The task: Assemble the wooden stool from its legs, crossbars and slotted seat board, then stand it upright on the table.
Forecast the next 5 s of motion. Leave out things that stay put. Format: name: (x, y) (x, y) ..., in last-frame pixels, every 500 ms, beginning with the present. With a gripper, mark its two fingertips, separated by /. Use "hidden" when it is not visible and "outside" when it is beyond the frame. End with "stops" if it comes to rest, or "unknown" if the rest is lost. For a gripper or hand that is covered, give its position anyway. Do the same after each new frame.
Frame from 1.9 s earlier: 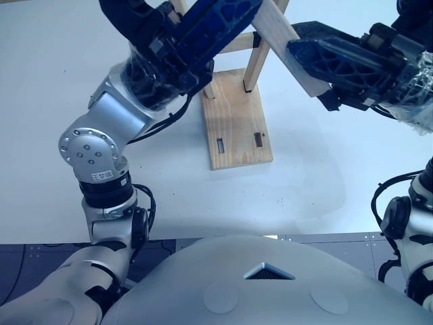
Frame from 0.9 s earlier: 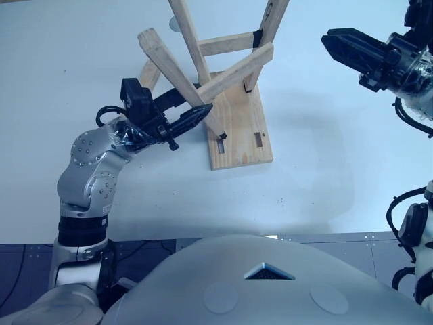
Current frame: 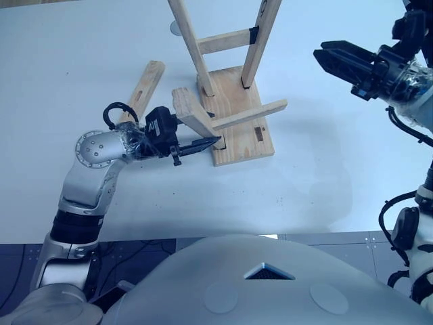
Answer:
slotted wooden seat board: (235, 115) (240, 110) (227, 112) stops
wooden leg: (199, 119) (212, 112) (182, 116) (180, 111) stops
plain wooden crossbar: (249, 115) (258, 108) (234, 115) (231, 111) stops
wooden leg: (138, 99) (138, 99) (138, 99) (138, 99) (122, 81) (81, 37) hidden hidden hidden hidden (294, 64)
wooden leg: (191, 39) (198, 36) (183, 36) stops
wooden leg with pen mark: (261, 34) (265, 30) (254, 30) stops
wooden crossbar with black tape: (227, 41) (233, 37) (220, 36) (218, 34) stops
left gripper: (214, 115)/(222, 137) (224, 109)/(231, 131) (190, 119)/(196, 144) (150, 122)/(163, 139) (105, 110)/(124, 109) (68, 77)/(91, 77) outside outside (175, 0)/(189, 0) (176, 26)/(191, 34) (194, 90)/(208, 119)
right gripper: (321, 44)/(313, 52) (318, 51)/(309, 60) (316, 63)/(306, 70) (325, 72)/(314, 76) (329, 71)/(318, 73) (323, 66)/(313, 68) outside outside outside outside (275, 59)/(269, 68)

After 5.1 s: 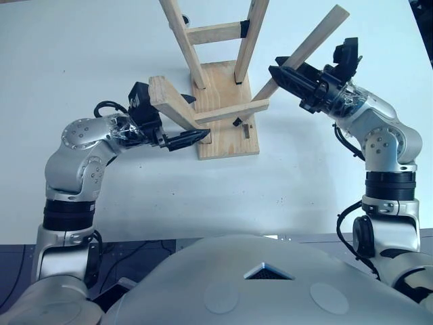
slotted wooden seat board: (225, 110) (225, 110) (225, 112) (227, 112) (226, 110) (224, 107) (220, 103) (206, 98) stops
wooden leg: (180, 110) (180, 110) (179, 109) (183, 110) (185, 108) (184, 104) (174, 100) (142, 98) (153, 94) stops
plain wooden crossbar: (232, 111) (232, 111) (231, 112) (235, 112) (236, 109) (234, 106) (225, 103) (197, 102) (206, 101) stops
wooden leg: (294, 64) (304, 87) (299, 94) (293, 94) (289, 89) (286, 84) (277, 82) (244, 84) (254, 87) stops
wooden leg: (183, 34) (183, 34) (185, 36) (187, 36) (184, 34) (182, 32) (177, 29) (161, 28) (172, 27) stops
wooden leg with pen mark: (252, 28) (253, 29) (255, 32) (256, 31) (253, 29) (250, 25) (244, 21) (227, 17) (236, 20) stops
wooden crossbar with black tape: (218, 32) (219, 33) (220, 36) (222, 36) (220, 34) (217, 30) (211, 26) (193, 20) (204, 24) stops
left gripper: (196, 99)/(210, 131) (202, 102)/(210, 126) (202, 102)/(209, 125) (206, 103)/(212, 126) (207, 103)/(213, 126) (203, 102)/(208, 125) (196, 109)/(201, 130) (212, 161)/(213, 168) (230, 130)/(231, 139) (221, 76)/(221, 92) (222, 91)/(222, 109)
right gripper: (275, 59)/(269, 68) (283, 81)/(277, 97) (271, 93)/(270, 116) (264, 95)/(266, 119) (262, 91)/(263, 114) (259, 87)/(260, 110) (251, 85)/(253, 109) (224, 86)/(225, 110) (234, 87)/(233, 111) stops

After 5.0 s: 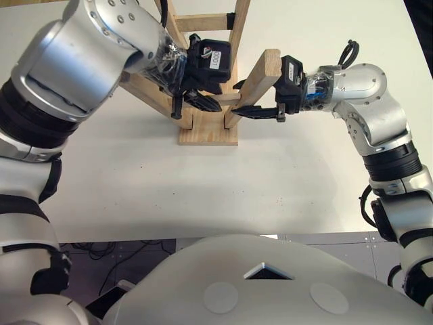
slotted wooden seat board: (208, 100) (210, 98) (209, 96) (206, 96) (224, 120) (225, 121) (222, 104) (217, 96) (211, 96) (216, 79) (216, 78)
wooden leg: (152, 93) (156, 88) (153, 87) (142, 89) (171, 131) (174, 131) (187, 109) (182, 97) (169, 95) (201, 74) (200, 74)
plain wooden crossbar: (206, 100) (207, 97) (203, 95) (196, 97) (225, 131) (227, 133) (234, 105) (228, 94) (217, 96) (239, 65) (238, 64)
wooden leg: (254, 87) (253, 87) (245, 85) (241, 83) (276, 114) (280, 119) (282, 82) (274, 68) (264, 72) (277, 34) (277, 33)
wooden leg: (171, 26) (178, 25) (177, 24) (171, 22) (175, 45) (180, 45) (169, 31) (164, 24) (164, 26) (163, 18) (163, 18)
wooden leg with pen mark: (237, 20) (243, 20) (241, 19) (237, 17) (253, 38) (258, 41) (240, 22) (231, 13) (229, 16) (217, 5) (217, 5)
wooden crossbar with black tape: (205, 22) (211, 21) (209, 20) (204, 16) (216, 45) (220, 46) (206, 29) (197, 20) (194, 19) (187, 5) (187, 5)
left gripper: (222, 93)/(222, 110) (223, 92)/(224, 105) (220, 91)/(221, 103) (233, 83)/(231, 106) outside (101, 0)/(125, 0) (98, 0)/(118, 0) (78, 2)/(94, 0) (78, 4)/(93, 1) (77, 0)/(93, 0) (83, 9)/(97, 8)
right gripper: (233, 87)/(231, 111) (233, 86)/(231, 109) (227, 84)/(225, 107) (223, 85)/(221, 109) (258, 122)/(263, 148) (303, 152)/(308, 182) (264, 120)/(254, 147) (254, 112)/(239, 138) (234, 127)/(225, 155) (235, 87)/(217, 114) (216, 92)/(201, 112)

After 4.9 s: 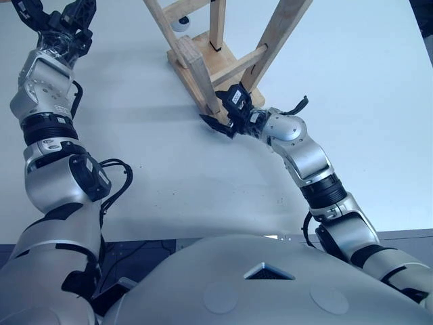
slotted wooden seat board: (216, 79) (217, 84) (222, 113) (221, 117) (220, 120) (219, 121) (220, 119) (220, 111) (220, 91) (212, 19) hidden
wooden leg: (200, 75) (191, 73) (154, 82) (196, 68) (237, 53) (260, 42) (256, 39) (257, 34) (259, 23) (269, 31) (270, 30)
plain wooden crossbar: (238, 66) (246, 64) (269, 76) (262, 67) (256, 59) (250, 54) (248, 54) (248, 54) hidden hidden hidden
wooden leg: (277, 34) (277, 33) (278, 46) (266, 57) (255, 68) (246, 77) (243, 81) (243, 77) (243, 66) (253, 16) (256, 6)
wooden leg: (163, 18) (159, 29) (146, 82) (150, 71) (154, 59) (156, 52) (156, 51) (156, 46) (155, 35) (176, 43) (180, 35)
wooden leg with pen mark: (217, 5) (209, 9) (186, 37) (182, 54) (178, 72) (174, 83) (171, 85) (171, 85) hidden hidden hidden
wooden crossbar with black tape: (187, 5) (183, 16) (173, 64) (170, 63) (167, 63) (166, 62) hidden hidden hidden hidden hidden
left gripper: (78, 1)/(93, 0) (108, 49)/(121, 49) (156, 106)/(166, 120) (162, 97)/(171, 106) (169, 88)/(177, 93) (153, 93)/(164, 100) (139, 115)/(156, 133) (163, 120)/(180, 142) (165, 106)/(179, 122) (144, 21)/(155, 24) outside
right gripper: (215, 93)/(199, 114) (226, 98)/(215, 110) (255, 123)/(246, 134) (260, 108)/(252, 115) (265, 93)/(259, 96) (289, 86)/(284, 87) (303, 95)/(296, 109) (277, 99)/(267, 127) (274, 88)/(267, 107) (293, 17)/(286, 21) outside

